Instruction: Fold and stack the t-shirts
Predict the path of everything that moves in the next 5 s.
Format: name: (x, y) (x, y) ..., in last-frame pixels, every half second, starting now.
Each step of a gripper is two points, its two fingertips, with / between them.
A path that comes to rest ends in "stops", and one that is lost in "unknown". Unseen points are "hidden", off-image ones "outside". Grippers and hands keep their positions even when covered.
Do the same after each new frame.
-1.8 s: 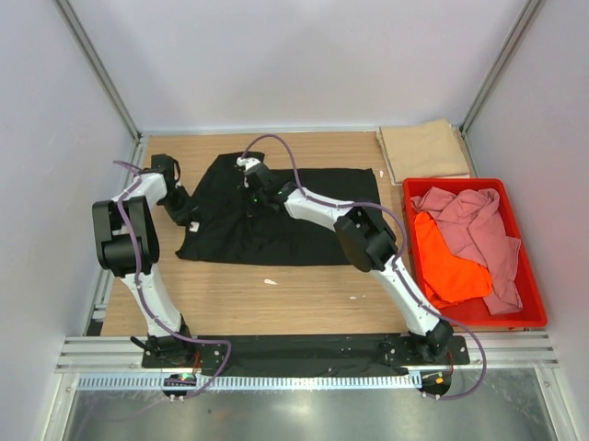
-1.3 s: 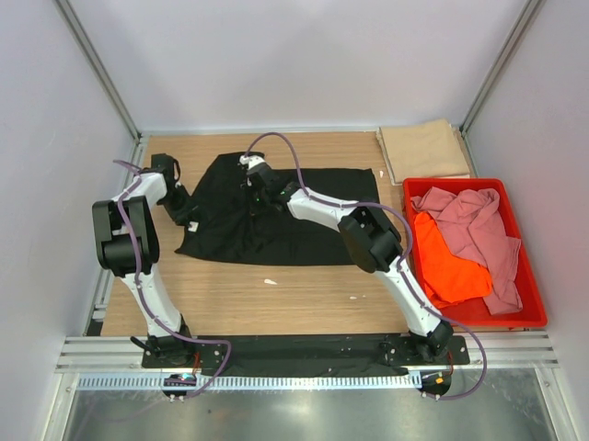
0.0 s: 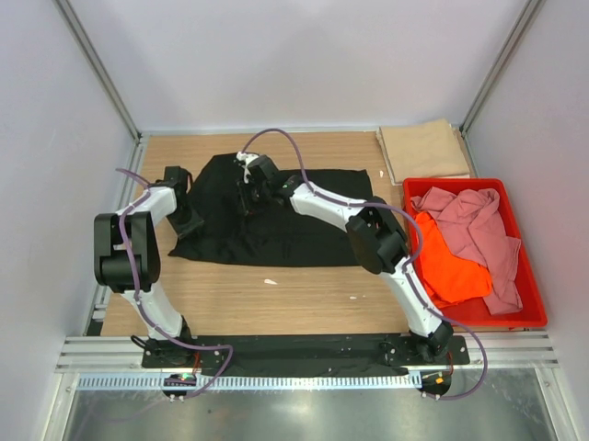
robot's left gripper: (191, 239)/(199, 234) (187, 240)/(195, 236) (184, 241)/(192, 237) (184, 241)/(192, 236) (184, 241)/(192, 236) (183, 240)/(192, 236) (178, 240)/(187, 235) (179, 235)/(188, 229) (180, 247)/(189, 242) (176, 255)/(186, 249) (173, 199)/(189, 188)
robot's right gripper: (239, 211)/(244, 209) (241, 210)/(248, 207) (240, 212)/(245, 209) (238, 211)/(244, 208) (241, 214)/(243, 213) (243, 205)/(244, 205) (254, 205)/(258, 204) (291, 218)/(294, 217) (346, 251)/(349, 251) (358, 251)/(362, 251) (342, 198)/(350, 199)

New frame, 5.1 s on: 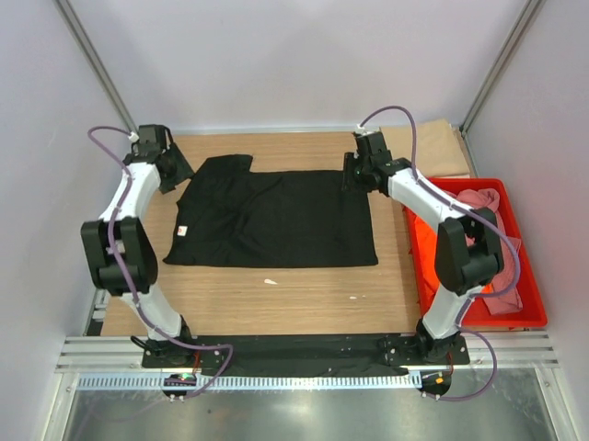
black t-shirt: (272, 217) (272, 217) (272, 217) (272, 217) (272, 216) (272, 216) (272, 216) (272, 218) (272, 223) (272, 228) (272, 231)
robot's left gripper: (176, 187)/(191, 177) (180, 185)/(194, 178) (188, 174)/(200, 168) (197, 172)/(202, 170) (198, 172)/(198, 172) (196, 172)/(196, 172) (194, 168)/(194, 168) (189, 168)/(189, 167) (185, 182)/(185, 182) (184, 197)/(184, 197) (182, 204)/(182, 204)
robot's right gripper: (341, 187)/(351, 188) (349, 178)/(360, 177) (356, 168)/(367, 166) (354, 175)/(364, 173) (361, 174)/(361, 174) (363, 174)/(363, 174) (364, 171)/(364, 171) (367, 167)/(367, 167) (367, 178)/(367, 178) (370, 191)/(370, 191) (371, 202)/(371, 202)

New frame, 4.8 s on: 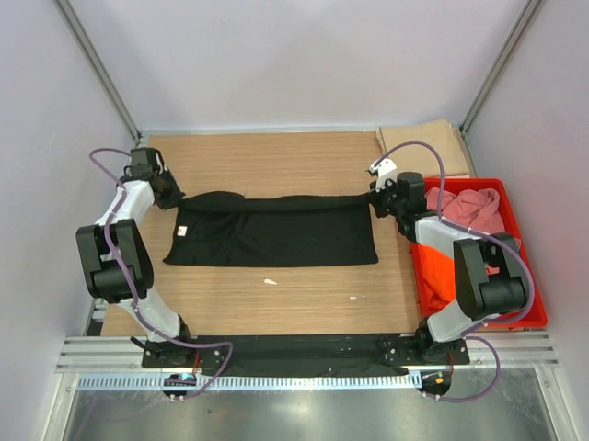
robot's left gripper: (183, 202)/(183, 202) (182, 213)/(184, 212) (178, 215)/(187, 209) (190, 204)/(201, 197) (195, 203)/(206, 197) (195, 202)/(205, 197) (194, 204)/(204, 198) (178, 186)/(190, 179) (170, 202)/(183, 194) (168, 205)/(180, 197) (179, 217)/(190, 209)
robot's right gripper: (371, 199)/(371, 199) (368, 214)/(370, 214) (353, 216)/(362, 213) (285, 202)/(294, 201) (252, 193)/(263, 192) (240, 195)/(250, 195) (237, 201)/(241, 201) (233, 203)/(233, 203) (224, 212)/(224, 212) (222, 230)/(223, 230) (225, 249)/(225, 249)

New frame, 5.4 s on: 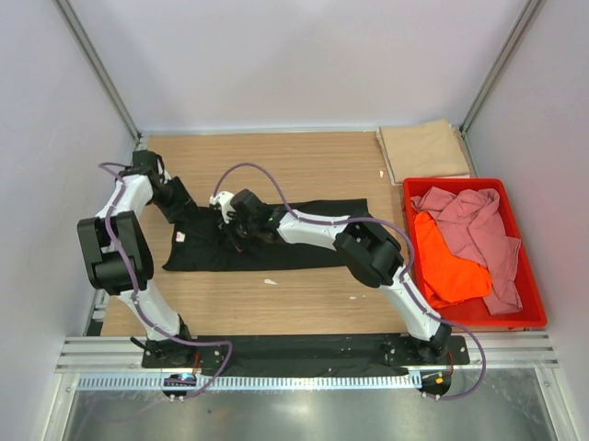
robot's left gripper: (190, 219)/(200, 211) (198, 224)/(207, 216) (200, 221)/(209, 214) (204, 223)/(210, 218) (201, 222)/(201, 222) (186, 235)/(186, 235) (184, 237)/(197, 227) (188, 225)/(198, 216) (198, 224)/(199, 224) (195, 223)/(195, 223) (187, 230)/(190, 227)
robot's right gripper: (226, 247)/(226, 247) (226, 246)/(226, 246) (226, 246)/(227, 246) (228, 246)/(228, 246) (230, 247)/(231, 246) (228, 247)/(232, 242) (230, 244)/(236, 237) (230, 255)/(235, 246) (225, 249)/(229, 243) (224, 252)/(227, 246) (225, 253)/(225, 253)

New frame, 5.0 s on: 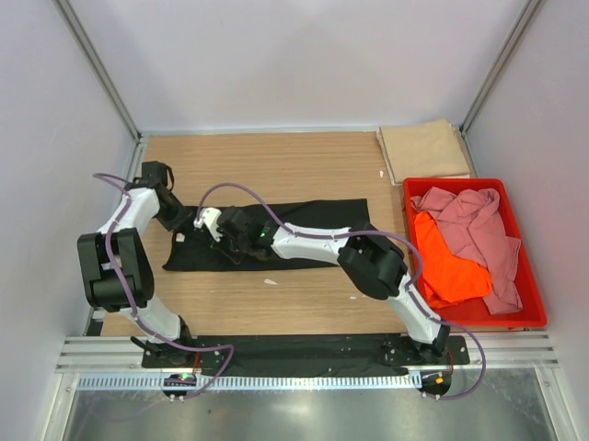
robot's left gripper: (187, 230)/(190, 227) (179, 225)/(183, 222) (178, 215)/(182, 211) (178, 214)/(182, 210) (178, 214)/(182, 210) (178, 213)/(182, 210) (178, 213)/(182, 209) (177, 213)/(182, 208) (164, 218)/(172, 212) (183, 245)/(190, 237) (188, 246)/(194, 239)
robot's right gripper: (225, 253)/(225, 253) (229, 255)/(229, 255) (204, 235)/(212, 223) (208, 232)/(217, 221) (201, 234)/(208, 226) (200, 238)/(200, 238) (203, 254)/(203, 254) (209, 261)/(212, 256) (226, 229)/(237, 226) (235, 233)/(244, 235) (233, 240)/(241, 243)

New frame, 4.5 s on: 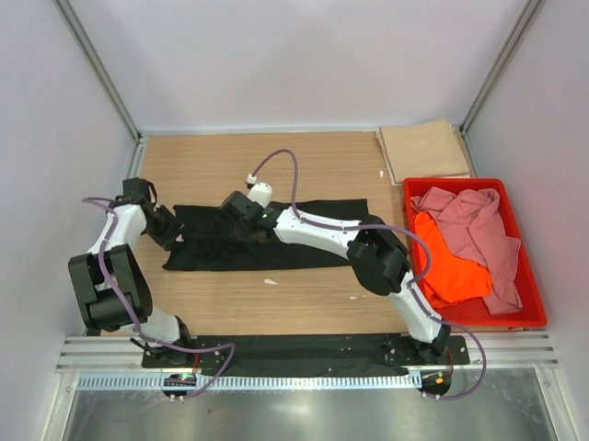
robot's left gripper: (183, 245)/(190, 237) (188, 246)/(194, 239) (191, 251)/(196, 245) (193, 247)/(193, 247) (185, 248)/(185, 248) (185, 255)/(190, 249) (194, 257)/(195, 256) (184, 247)/(184, 247) (183, 256)/(186, 253) (181, 232)/(185, 228) (182, 206)/(186, 202)
robot's right gripper: (235, 233)/(244, 235) (233, 240)/(241, 243) (235, 247)/(242, 250) (237, 249)/(237, 249) (244, 250)/(244, 250) (240, 250)/(243, 251) (239, 252)/(240, 252) (239, 250)/(239, 250) (243, 255)/(244, 255) (241, 245)/(248, 244) (266, 231)/(273, 230)

